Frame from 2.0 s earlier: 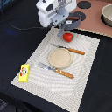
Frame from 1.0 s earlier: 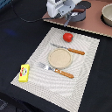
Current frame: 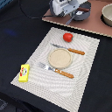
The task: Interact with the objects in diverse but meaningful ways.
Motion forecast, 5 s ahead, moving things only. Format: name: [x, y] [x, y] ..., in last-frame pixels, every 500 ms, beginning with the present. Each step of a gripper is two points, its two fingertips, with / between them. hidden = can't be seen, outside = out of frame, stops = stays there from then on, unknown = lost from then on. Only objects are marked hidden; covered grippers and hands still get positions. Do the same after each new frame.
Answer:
grey frying pan: [80, 13] [82, 12] [83, 13] [84, 14] stops
brown sausage: [82, 9] [84, 9] [86, 10] [87, 10] stops
gripper: [72, 15]/[72, 15] [74, 14]/[74, 14] [77, 13]/[79, 12] [78, 6]/[90, 1] outside [79, 1]/outside [77, 5]/[89, 1] [75, 7]/[87, 3] [74, 11]/[84, 6] [72, 13]/[82, 8] [73, 14]/[81, 9]

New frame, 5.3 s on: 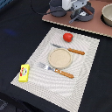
grey frying pan: [84, 14] [83, 13] [83, 11] [83, 10] [82, 9] [80, 11] [79, 12] [79, 13] [78, 14] stops
brown sausage: [87, 10] [86, 9] [85, 8] [85, 7] [84, 7] [82, 9] [81, 9] [81, 10] stops
gripper: [74, 13]/[79, 10] [77, 12]/[77, 12] [77, 11]/[77, 11] [78, 8]/[78, 8] [76, 7]/[77, 7] [74, 9]/[75, 9] [73, 10]/[73, 10] [72, 11]/[74, 11] [73, 7]/[81, 3] outside [73, 0]/outside

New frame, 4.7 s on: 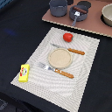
gripper: outside [72, 5]/outside [69, 17]/[82, 11] [66, 27]/[80, 22] [63, 31]/[78, 29] [62, 35]/[77, 35] [61, 36]/[76, 36] [62, 34]/[76, 37] [61, 33]/[74, 38] [61, 33]/[73, 37] [63, 35]/[72, 38]

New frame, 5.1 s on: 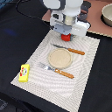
red tomato: [66, 37] [71, 34] [74, 19] [72, 6] hidden hidden hidden hidden [61, 7] stops
gripper: [63, 35]/[71, 38] [67, 32]/[76, 35] [70, 19]/[80, 21] [68, 4]/[79, 6] outside outside outside outside outside outside outside

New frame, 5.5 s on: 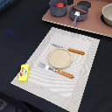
gripper: outside outside outside [36, 8]/[53, 3] [29, 24]/[48, 19] [21, 41]/[42, 36] [14, 58]/[35, 53] [13, 69]/[31, 65] [11, 76]/[28, 72] [10, 76]/[28, 72] [12, 76]/[25, 74]

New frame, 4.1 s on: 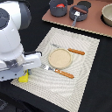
yellow butter box: [24, 73] [24, 74] [24, 75] [24, 77] [35, 71] [47, 62] [57, 52] [63, 44] [68, 38] [69, 37] [69, 38]
gripper: [11, 76]/[28, 72] [10, 76]/[28, 72] [14, 76]/[23, 74] [20, 76]/[28, 74] [30, 70]/[38, 67] [43, 62]/[51, 59] [54, 51]/[60, 48] [61, 44]/[66, 41] [65, 39]/[69, 36] [66, 36]/[72, 32] [68, 33]/[77, 25]

